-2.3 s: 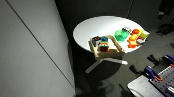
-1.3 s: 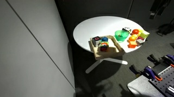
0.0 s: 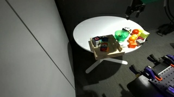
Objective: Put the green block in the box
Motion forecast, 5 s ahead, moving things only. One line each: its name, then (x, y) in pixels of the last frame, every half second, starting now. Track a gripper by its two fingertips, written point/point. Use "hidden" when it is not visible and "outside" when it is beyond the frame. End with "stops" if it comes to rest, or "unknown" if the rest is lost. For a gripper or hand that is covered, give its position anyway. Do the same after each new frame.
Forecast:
gripper: (137, 17)/(128, 20) (134, 19)/(126, 21) (134, 19)/(126, 21) (135, 21)/(126, 23) (131, 26)/(123, 27) (128, 29)/(120, 30) (126, 31)/(119, 32) (126, 31)/(119, 33) (127, 31)/(120, 33) (128, 31)/(121, 34) (128, 32)/(121, 35)

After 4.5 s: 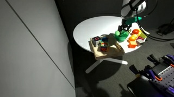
green block: (124, 34) (124, 35) (124, 35) (124, 35) (124, 35) (123, 33) (121, 29) (118, 28) (118, 28) (118, 28) (115, 31)
gripper: (128, 31)/(121, 34) (128, 32)/(121, 35) (128, 32)/(121, 35) (127, 34)/(123, 36) (127, 34)/(123, 35) (126, 32)/(122, 33) (124, 27)/(120, 29) (121, 26)/(117, 27) (121, 26)/(117, 27) (121, 26)/(117, 27) (118, 28)/(114, 29)

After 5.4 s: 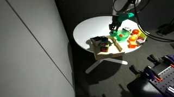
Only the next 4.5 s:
green block: (113, 33) (112, 38) (110, 43) (111, 44) stops
gripper: (117, 31)/(113, 33) (113, 35)/(110, 36) (113, 36)/(108, 39) (113, 35)/(106, 37) (114, 33)/(107, 36) (118, 31)/(111, 34) (121, 29)/(114, 32) (123, 25)/(116, 29) (128, 22)/(119, 25) (135, 19)/(125, 22)

